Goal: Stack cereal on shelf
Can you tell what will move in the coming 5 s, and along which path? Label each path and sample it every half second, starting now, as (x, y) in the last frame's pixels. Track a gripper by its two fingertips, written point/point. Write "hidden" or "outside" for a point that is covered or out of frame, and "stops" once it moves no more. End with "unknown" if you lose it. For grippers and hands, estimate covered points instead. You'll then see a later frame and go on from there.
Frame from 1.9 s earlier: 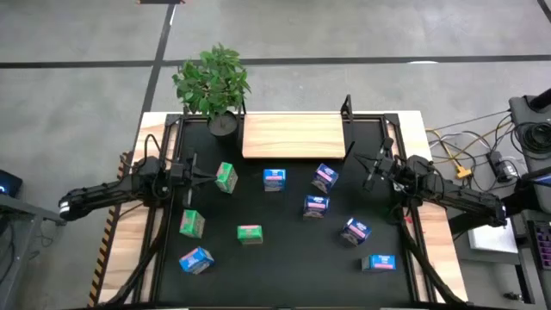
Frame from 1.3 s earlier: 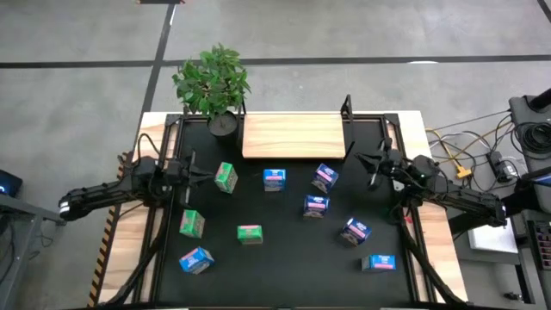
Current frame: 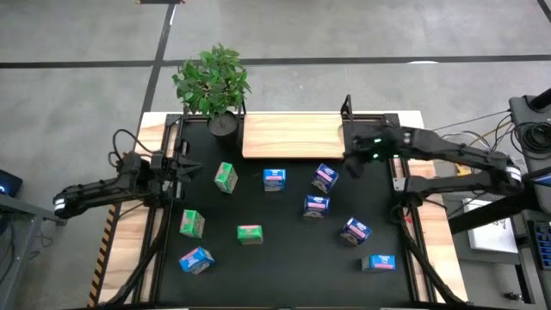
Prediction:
dark blue cereal box: (325, 178) (325, 178) (325, 178) (325, 178) (325, 178) (325, 178) (325, 178) (317, 169) (303, 142) (294, 122) (294, 119)
right gripper: (343, 159)/(344, 153) (332, 172)/(338, 165) (324, 180)/(331, 170) (321, 182)/(328, 169) (321, 183)/(329, 169) (321, 183)/(328, 171) (321, 183)/(328, 172) (314, 174)/(321, 163) (302, 147)/(306, 136) (294, 127)/(297, 115) (294, 123)/(296, 112)

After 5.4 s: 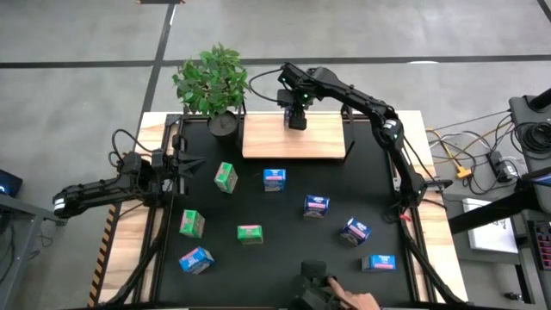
right gripper: (294, 120)/(295, 108) (294, 119)/(295, 108) (294, 120)/(295, 107) (294, 117)/(296, 102) (294, 128)/(295, 113) (291, 161)/(293, 145) (295, 193)/(296, 176) (311, 208)/(310, 191) (317, 213)/(316, 198) stops

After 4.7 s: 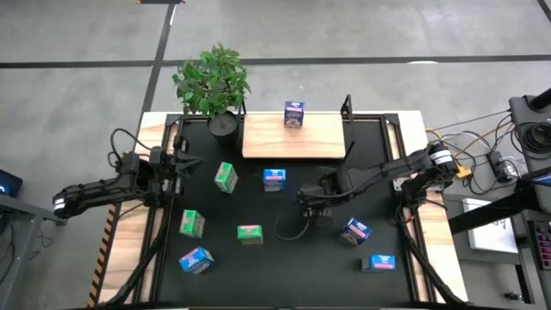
dark blue cereal box: (316, 207) (315, 204) (314, 200) (309, 178) (297, 141) (291, 132) stops
right gripper: (316, 211)/(316, 200) (315, 208)/(315, 197) (314, 205)/(314, 194) (310, 181)/(311, 170) (297, 144)/(299, 133) (291, 136)/(293, 124) stops

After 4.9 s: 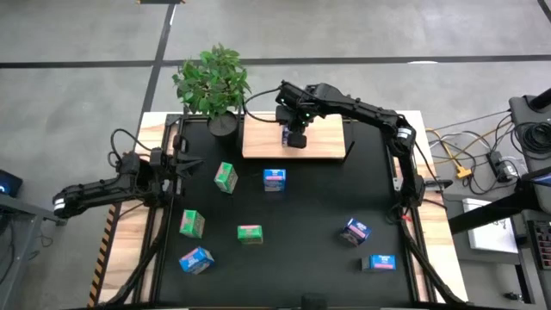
left gripper: (204, 161)/(204, 159) (204, 161)/(204, 159) (204, 161)/(204, 159) (205, 162)/(205, 161) (206, 163)/(206, 162) (207, 164)/(207, 162) (208, 164)/(208, 162) (208, 164)/(208, 162) (206, 164)/(206, 162) (203, 164)/(203, 162) (217, 159)/(217, 158)
right gripper: (290, 137)/(292, 123) (290, 135)/(292, 124) (288, 135)/(288, 128) (288, 145)/(288, 141) (286, 147)/(286, 144) (285, 146)/(285, 144) (287, 145)/(287, 142) (288, 143)/(288, 140) (285, 144)/(285, 141) (289, 150)/(289, 148) (302, 155)/(302, 152)

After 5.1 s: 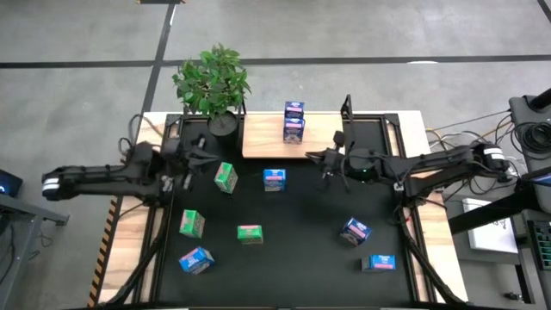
green cereal box: (226, 177) (226, 177) (226, 177) (226, 177) (226, 177) (226, 178) (232, 175) (258, 143) (266, 126) (268, 121) hidden
left gripper: (220, 158)/(220, 157) (208, 176)/(214, 162) (213, 177)/(222, 164) (218, 179)/(229, 167) (220, 181)/(232, 169) (221, 181)/(231, 171) (226, 178)/(236, 168) (255, 148)/(261, 136) (263, 131)/(268, 120) (264, 127)/(269, 115) (265, 126)/(270, 115)

